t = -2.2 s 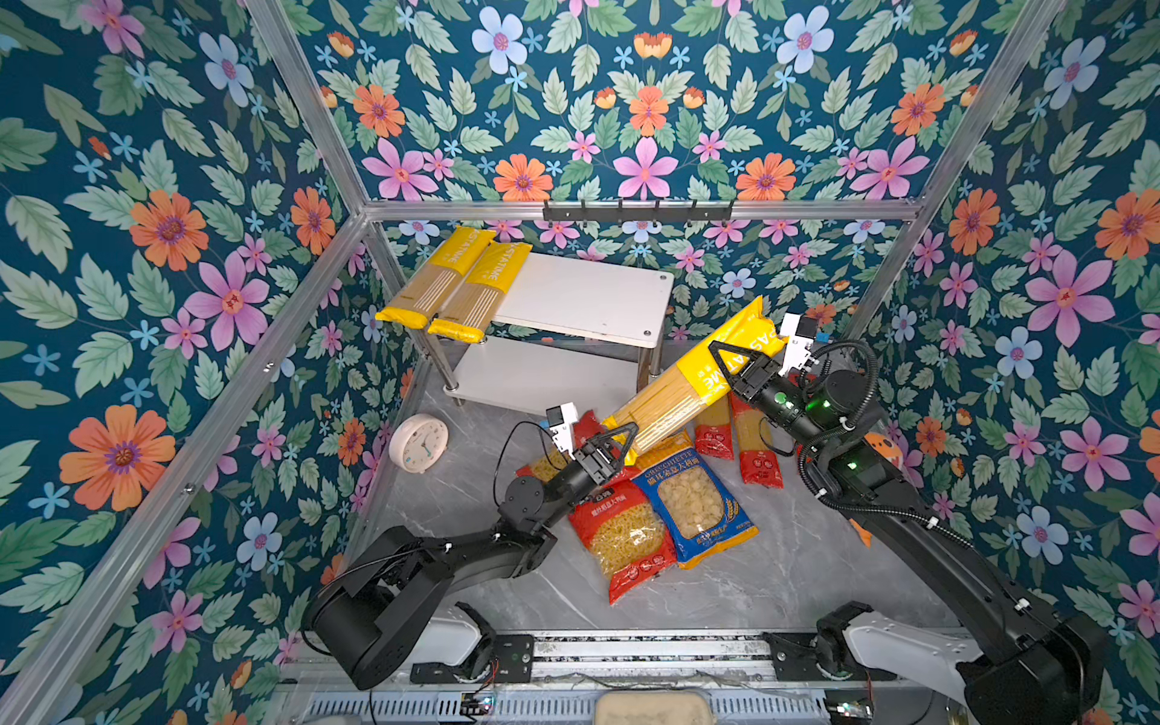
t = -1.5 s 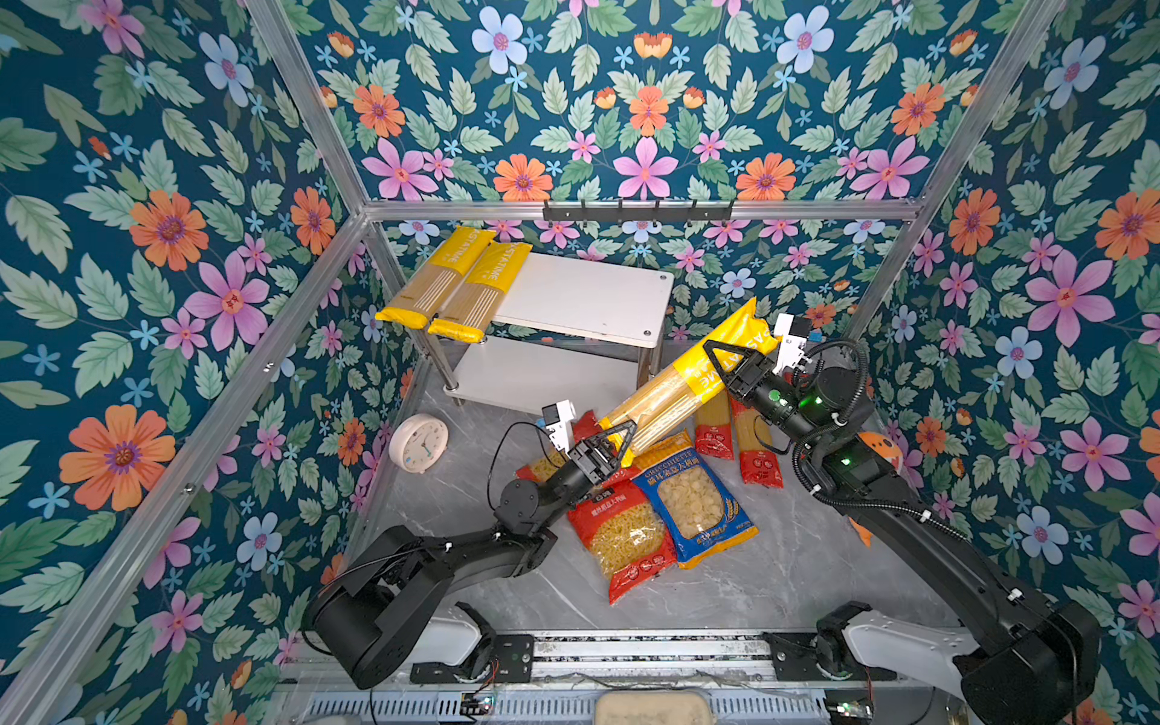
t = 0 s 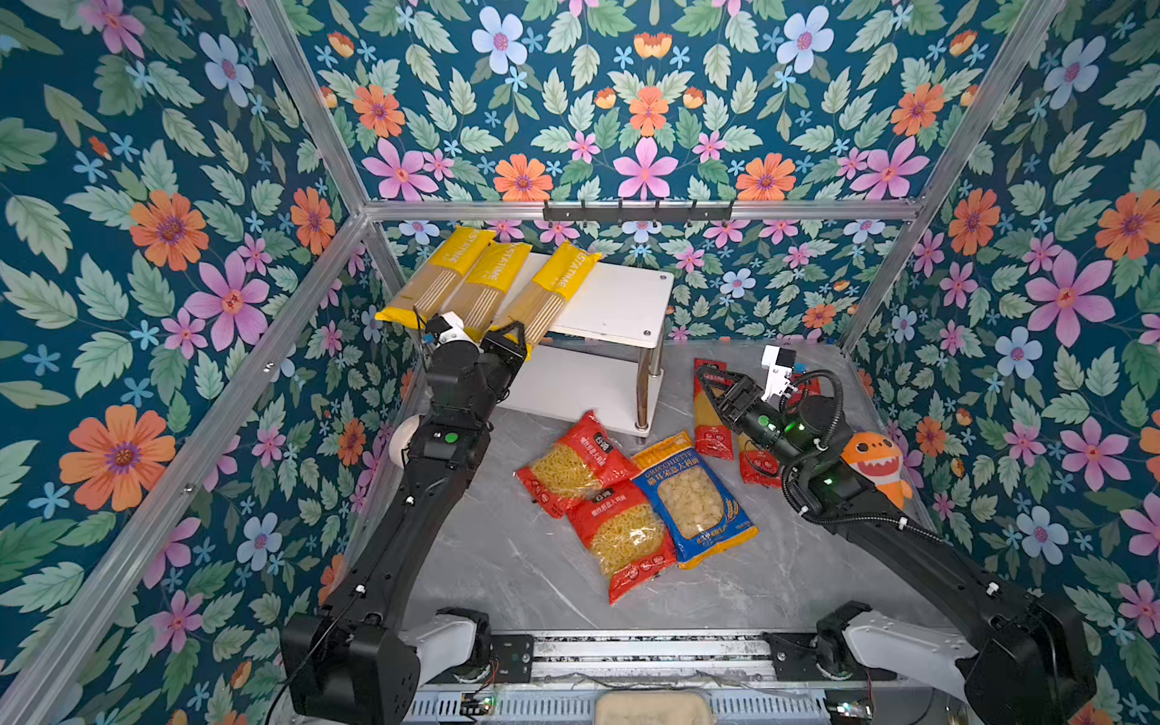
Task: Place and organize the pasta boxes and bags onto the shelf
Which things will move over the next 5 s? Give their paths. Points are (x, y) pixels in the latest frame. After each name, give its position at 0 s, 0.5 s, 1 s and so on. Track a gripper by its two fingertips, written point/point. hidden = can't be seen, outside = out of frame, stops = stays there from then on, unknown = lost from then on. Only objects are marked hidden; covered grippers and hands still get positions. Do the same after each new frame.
yellow spaghetti bag: (544, 301) (522, 296) stops
robot's left gripper: (517, 330)/(520, 325) (498, 332)/(500, 327) (491, 326)/(492, 321) (488, 358)/(494, 334) (490, 358)/(493, 340) (500, 354)/(503, 339) (460, 363)/(473, 341) (574, 414)/(596, 406) (630, 454)/(656, 456) (658, 471)/(684, 476) (667, 469)/(693, 474)
robot's right gripper: (698, 369)/(703, 381) (692, 366)/(696, 378) (693, 368)/(697, 380) (691, 368)/(695, 381) (692, 372)/(697, 384) (693, 371)/(698, 382) (691, 380)/(700, 391) (693, 398)/(708, 410) (722, 434)/(741, 449) (751, 445)/(774, 460) (756, 444)/(775, 456)

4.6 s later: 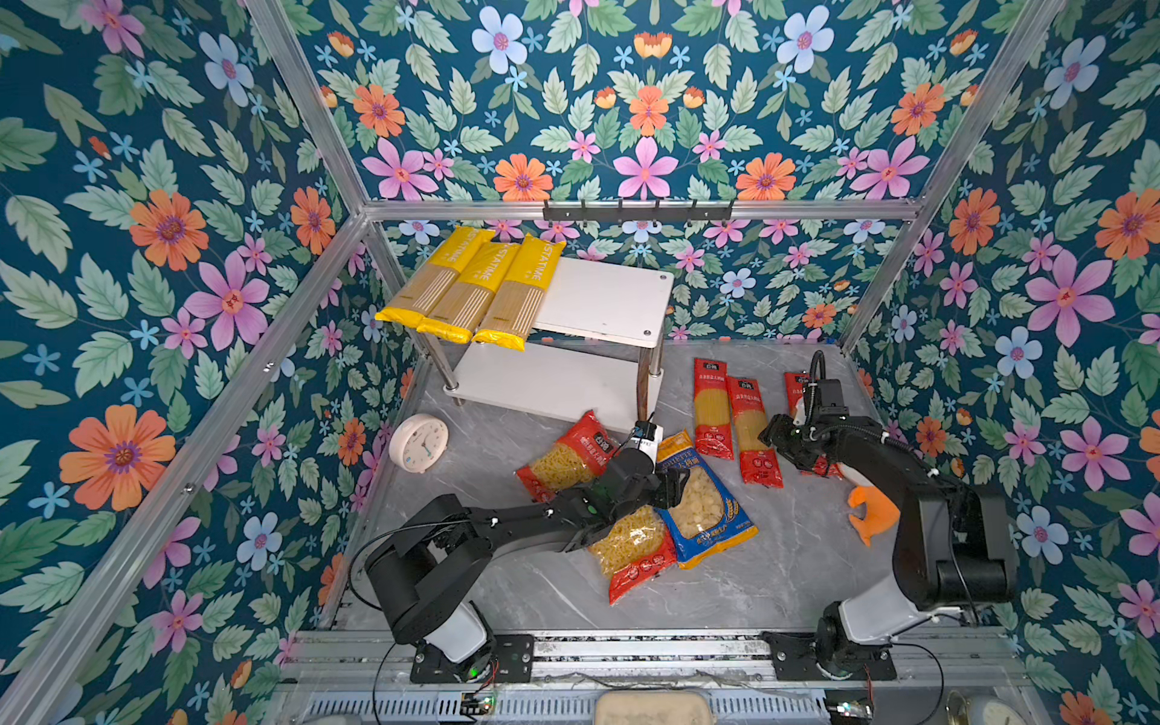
red spaghetti bag: (752, 431) (754, 429) (758, 447) (759, 458) (759, 455) (752, 445) (739, 431) (727, 417) stops
robot's left gripper: (662, 468)/(688, 474) (667, 468)/(693, 473) (668, 468)/(694, 473) (672, 471)/(697, 477) (667, 474)/(693, 479) (668, 474)/(694, 479) (664, 456)/(691, 457) (690, 442)/(708, 442) (720, 437)/(728, 436) (729, 437)/(734, 436) (731, 436)/(733, 435)
robot's right gripper: (758, 437)/(780, 452) (757, 446)/(771, 455) (762, 468)/(767, 471) (769, 444)/(784, 456) (770, 442)/(776, 446) (774, 426)/(774, 426) (753, 405)/(754, 405) (736, 395)/(737, 395) stops

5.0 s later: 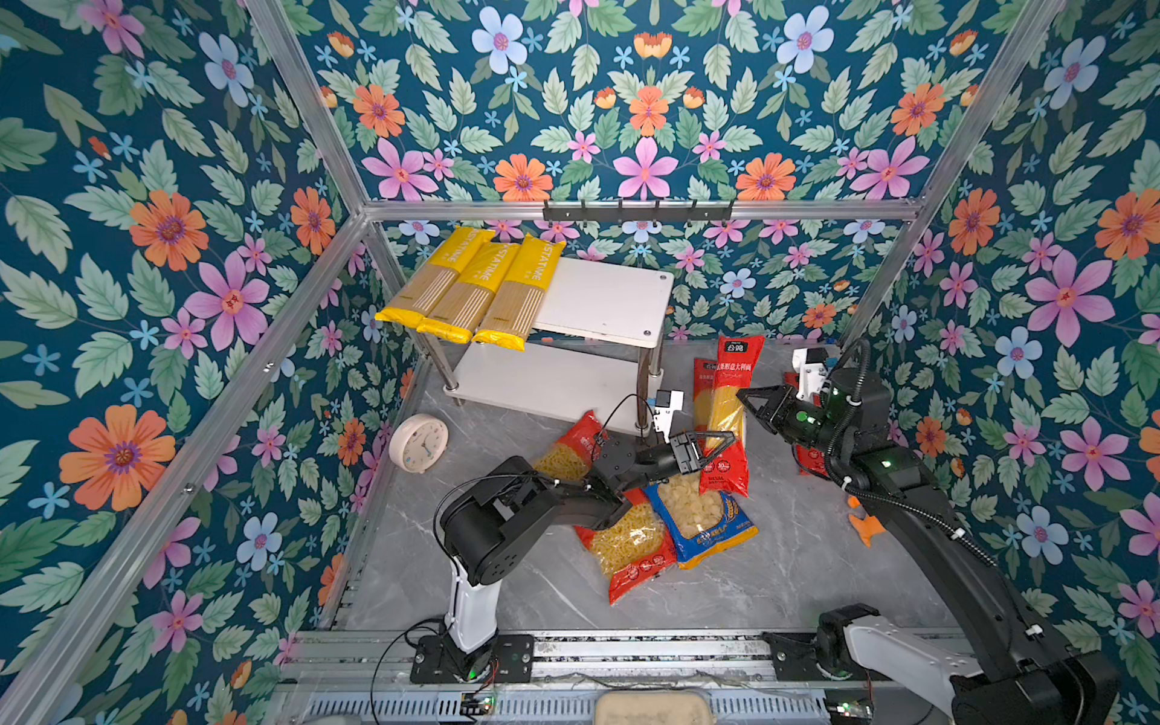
red spaghetti bag: (729, 413) (730, 420) (738, 420) (730, 417) (734, 382) (733, 363) (728, 358) (725, 359) (667, 335) (610, 313) (577, 303)
robot's left gripper: (731, 436)/(733, 435) (732, 442)/(733, 441) (734, 444)/(736, 444) (720, 436)/(724, 438) (682, 431)/(689, 436) (685, 414)/(693, 412) (688, 397)/(690, 393) (687, 392)/(687, 391) (648, 376)/(649, 374) (576, 342)/(578, 338) (559, 333)/(562, 327)
robot's right gripper: (738, 393)/(738, 393) (740, 387)/(756, 399) (724, 399)/(742, 411) (719, 394)/(723, 398) (729, 361)/(731, 365) (728, 328)/(729, 333) (725, 327)/(726, 333) (725, 326)/(726, 334) (735, 325)/(737, 338) (735, 333)/(738, 346) (730, 342)/(734, 355)

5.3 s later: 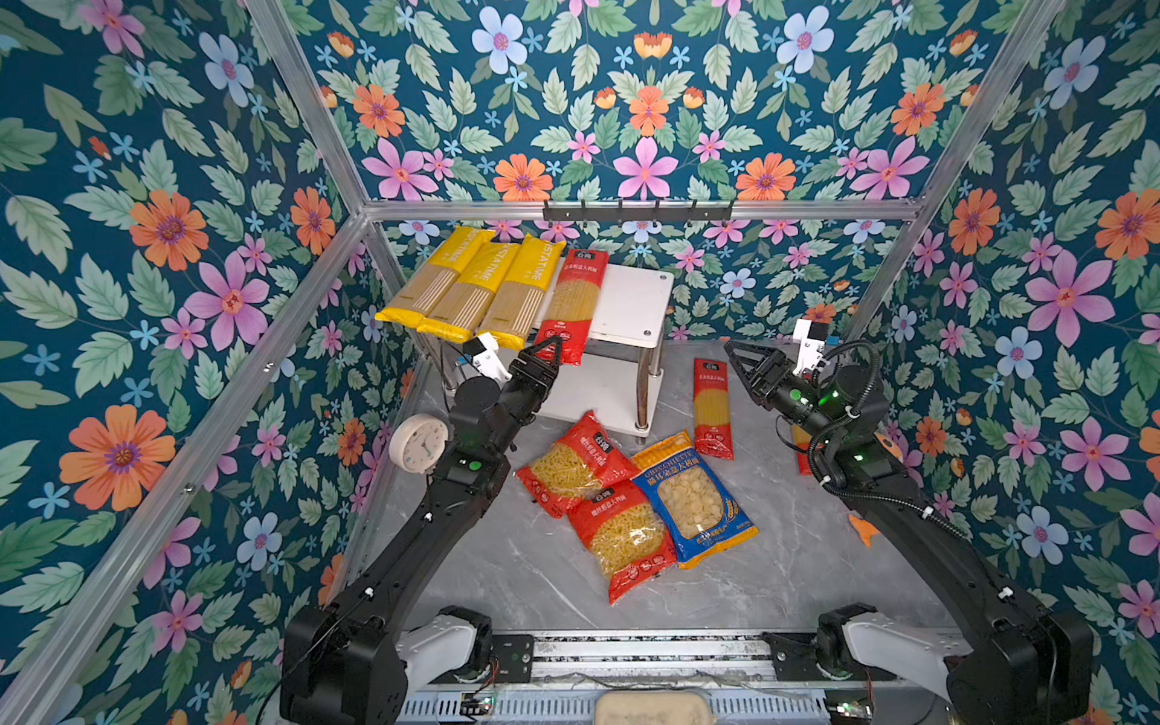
red spaghetti bag: (712, 408) (712, 408) (712, 408) (712, 408) (712, 408) (712, 408) (712, 408) (712, 408) (715, 399) (701, 426) (694, 448)
robot's left gripper: (554, 353)/(560, 338) (561, 344)/(562, 337) (551, 341)/(551, 337) (549, 336)/(549, 332) (548, 352)/(552, 333) (603, 434)/(623, 427) (636, 455)/(659, 452) (638, 454)/(661, 452) (638, 455)/(661, 452) (629, 444)/(653, 442) (645, 446)/(669, 445)
robot's right gripper: (727, 344)/(732, 357) (726, 347)/(730, 359) (726, 349)/(730, 361) (727, 350)/(731, 363) (723, 357)/(729, 370) (723, 399)/(736, 414) (726, 437)/(741, 450) (724, 450)/(728, 453) (728, 417)/(729, 418) (696, 440)/(696, 441) (710, 453)/(722, 471)

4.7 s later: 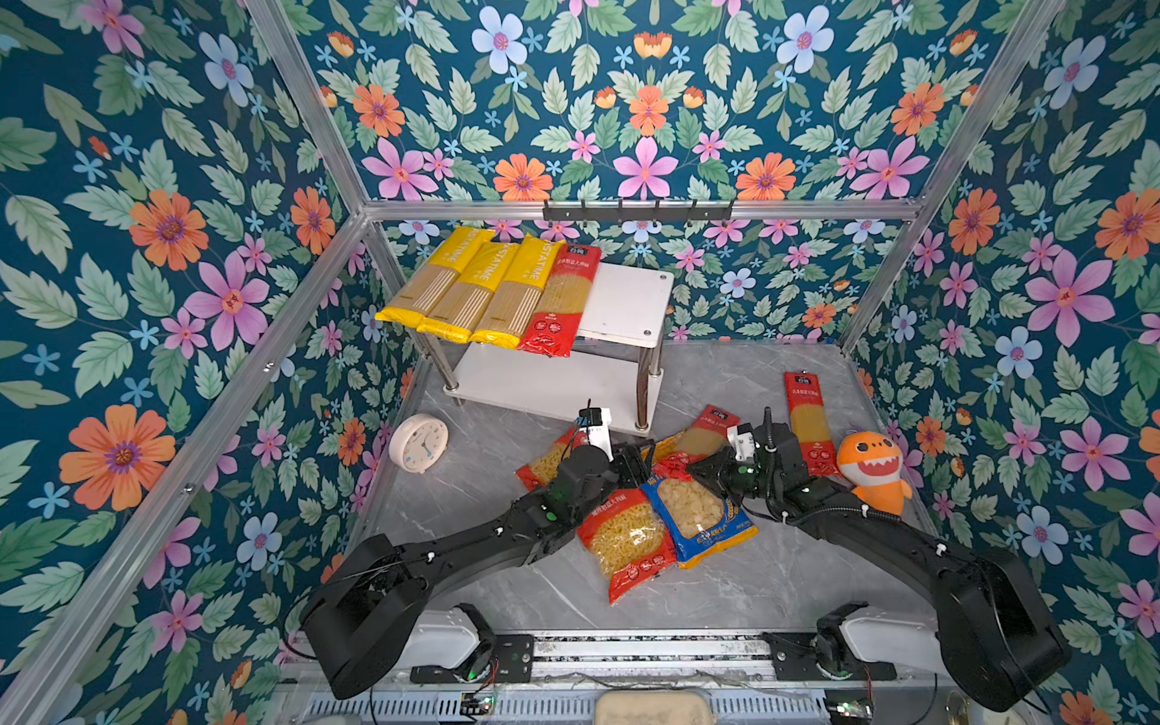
red spaghetti bag: (691, 446) (696, 449) (701, 448) (705, 447) (716, 421) (724, 400) (722, 391) (719, 382) (701, 378) (646, 335) (618, 315)
robot's left gripper: (629, 446)/(653, 443) (656, 451)/(681, 451) (658, 468)/(682, 470) (652, 460)/(676, 460) (632, 448)/(654, 440) (672, 440)/(683, 434) (687, 421)/(694, 417) (688, 412)/(693, 410) (682, 407)/(684, 406) (626, 363)/(628, 361) (602, 336)/(604, 332)
robot's right gripper: (686, 468)/(689, 472) (728, 453)/(743, 475) (712, 439)/(720, 458) (709, 432)/(710, 439) (725, 402)/(725, 407) (734, 374)/(735, 379) (727, 367)/(728, 371) (726, 359)/(727, 363) stops

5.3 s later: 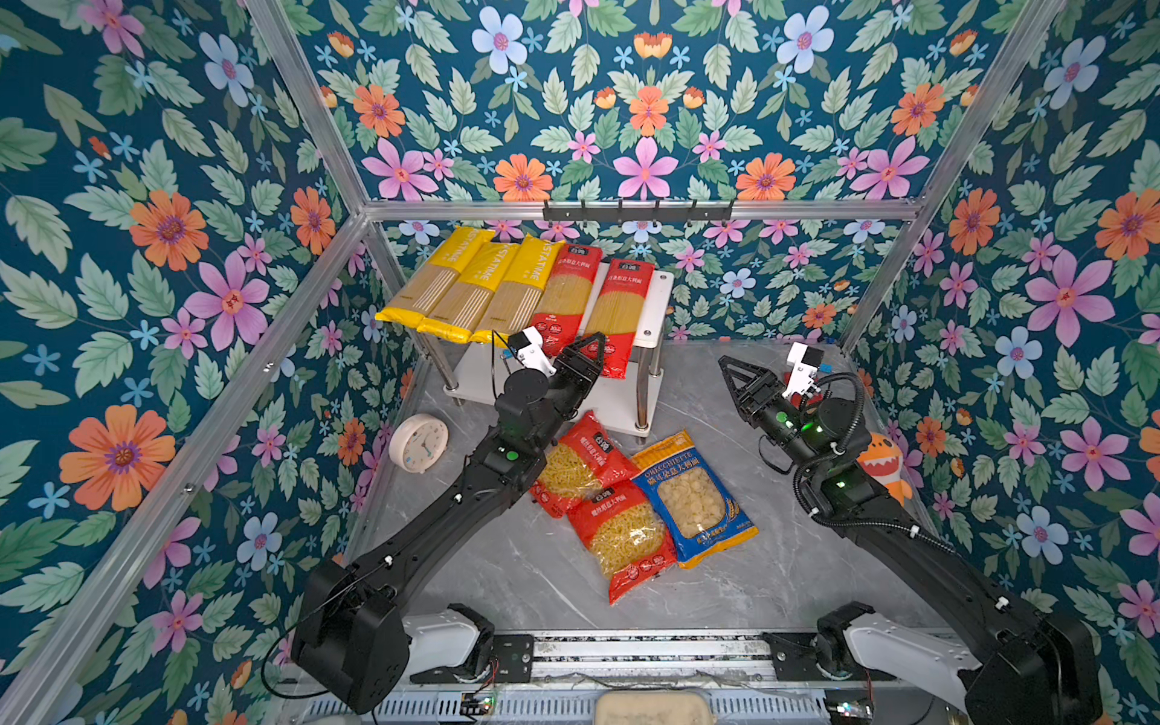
robot's left gripper: (595, 350)/(602, 336) (601, 341)/(602, 339) (589, 335)/(590, 332) (586, 342)/(591, 323) (614, 385)/(630, 372) (631, 426)/(654, 423) (639, 447)/(664, 445) stops
robot's right gripper: (722, 359)/(725, 370) (719, 360)/(723, 372) (717, 362)/(722, 373) (717, 362)/(722, 374) (710, 377)/(720, 389) (729, 405)/(747, 418) (759, 443)/(784, 451) (789, 465)/(812, 471) (797, 467)/(803, 468) (795, 465)/(796, 466) (793, 470)/(804, 473)

